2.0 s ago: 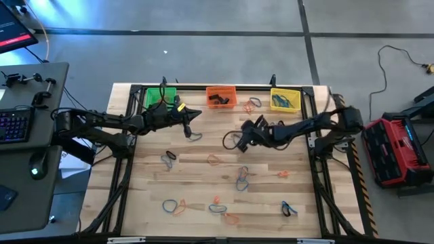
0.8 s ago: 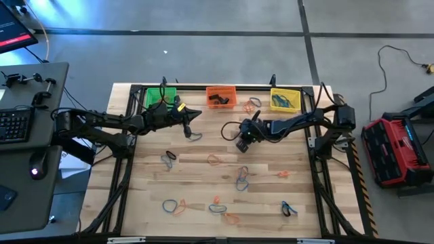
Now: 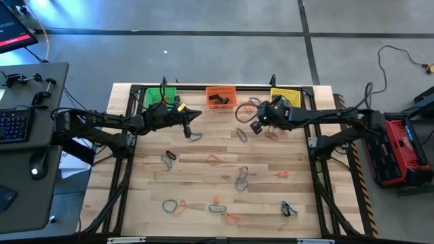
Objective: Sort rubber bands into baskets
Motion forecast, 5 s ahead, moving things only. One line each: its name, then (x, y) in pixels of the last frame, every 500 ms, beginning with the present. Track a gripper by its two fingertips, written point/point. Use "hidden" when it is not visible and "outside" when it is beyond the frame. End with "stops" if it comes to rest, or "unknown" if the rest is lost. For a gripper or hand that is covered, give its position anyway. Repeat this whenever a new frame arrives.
grey-blue rubber band: (241, 135) (241, 135) (241, 135) (241, 135) (248, 134) hidden hidden hidden hidden hidden (282, 102)
robot's right gripper: (259, 116)/(259, 116) (247, 136)/(247, 135) (243, 143)/(247, 138) (244, 139)/(245, 139) (252, 129)/(252, 129) (280, 104)/(280, 104) (292, 100)/(292, 100) (288, 104)/(288, 104) (284, 102)/(289, 99) (273, 121)/(273, 120) (274, 157)/(275, 156)

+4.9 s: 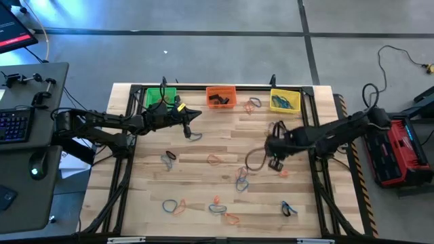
small orange rubber band: (283, 174) hidden hidden hidden hidden hidden hidden hidden (220, 140) stops
robot's left gripper: (202, 112)/(202, 112) (202, 112)/(202, 113) (202, 113)/(202, 113) (202, 113)/(202, 113) (202, 113)/(202, 113) (202, 114)/(202, 114) (205, 125)/(205, 125) (206, 137)/(206, 139) (213, 135)/(213, 141) (220, 138)/(221, 143) (219, 142)/(219, 142)
robot's right gripper: (274, 154)/(274, 153) (282, 172)/(283, 167) (284, 175)/(285, 170) (285, 175)/(286, 173) (284, 176)/(284, 176) (263, 165)/(263, 165) (236, 147)/(236, 147) (224, 139)/(224, 139) stops

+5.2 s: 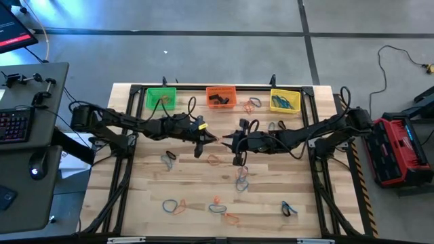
small orange rubber band: (218, 140) (207, 129) hidden hidden hidden hidden hidden hidden hidden hidden hidden
robot's left gripper: (218, 139)/(218, 139) (208, 127)/(208, 127) (182, 107)/(182, 107) (162, 95)/(162, 95) (164, 98)/(164, 98) (164, 98)/(164, 98) (168, 100)/(168, 100) (165, 96)/(168, 98) (173, 95)/(175, 97) (189, 107)/(189, 107) (189, 121)/(189, 122)
robot's right gripper: (222, 142)/(223, 137) (224, 136)/(226, 129) (226, 136)/(228, 132) (226, 133)/(228, 129) (226, 132)/(227, 129) (226, 132)/(227, 129) (226, 132)/(227, 129) (226, 132)/(227, 129) (226, 132)/(227, 129) (226, 132)/(227, 129) (222, 137)/(223, 134)

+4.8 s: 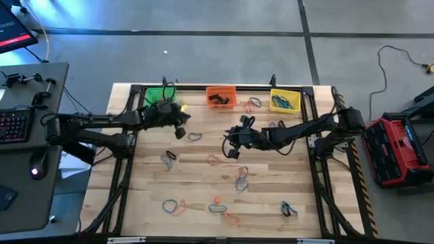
black rubber band: hidden hidden hidden hidden (196, 108) (207, 96) (219, 91) hidden hidden hidden (214, 99)
robot's left gripper: (190, 116)/(190, 117) (185, 122)/(186, 123) (181, 120)/(187, 123) (184, 120)/(186, 122) (191, 116)/(191, 116) (202, 98)/(202, 98) (215, 92)/(215, 92) (218, 99)/(218, 99) (217, 98)/(218, 100) (217, 93)/(219, 99) (211, 95)/(214, 102)
robot's right gripper: (224, 135)/(225, 132) (221, 137)/(222, 134) (220, 134)/(221, 132) (220, 135)/(221, 132) (222, 136)/(223, 133) (225, 133)/(226, 130) (226, 133)/(227, 130) (226, 134)/(227, 131) (226, 136)/(227, 132) (227, 135)/(230, 128) (236, 121)/(239, 115)

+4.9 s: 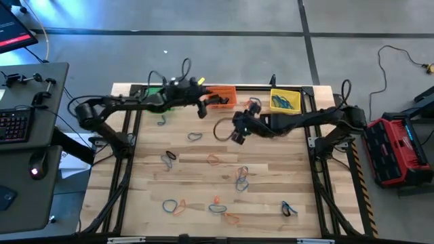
orange rubber band: (248, 108) hidden hidden hidden hidden hidden hidden hidden hidden hidden (207, 141)
robot's left gripper: (213, 93)/(216, 99) (206, 110)/(208, 117) (207, 121)/(208, 128) (207, 122)/(208, 129) (207, 122)/(208, 129) (207, 122)/(208, 130) (207, 122)/(208, 130) (207, 123)/(208, 130) (206, 126)/(207, 133) (205, 131)/(206, 139) (206, 134)/(206, 142)
robot's right gripper: (234, 123)/(238, 116) (244, 111)/(247, 105) (246, 111)/(248, 107) (247, 110)/(247, 109) (245, 109)/(245, 109) (241, 122)/(241, 122) (241, 124)/(242, 121) (241, 122)/(241, 122) (235, 125)/(235, 125) (217, 138)/(217, 138) (207, 142)/(207, 142)

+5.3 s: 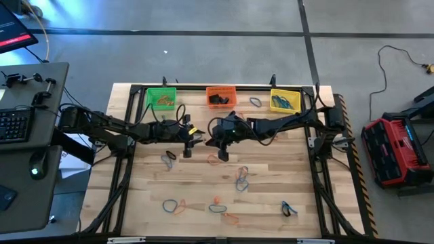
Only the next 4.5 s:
orange rubber band: (205, 141) (205, 141) (196, 125) hidden hidden hidden hidden hidden (163, 102) hidden
robot's left gripper: (205, 134)/(205, 140) (205, 138)/(205, 138) (195, 122)/(195, 122) (171, 100)/(171, 100) (163, 95)/(163, 95) (161, 98)/(161, 98) (161, 97)/(161, 98) (163, 93)/(164, 95) (177, 89)/(177, 89) (176, 107)/(176, 107)
robot's right gripper: (206, 144)/(206, 144) (206, 144)/(206, 143) (208, 140)/(209, 134) (213, 138)/(213, 137) (213, 138)/(213, 137) (214, 138)/(214, 138) (214, 138)/(214, 138) (214, 138)/(214, 138) (212, 136)/(212, 136) (212, 141)/(212, 141)

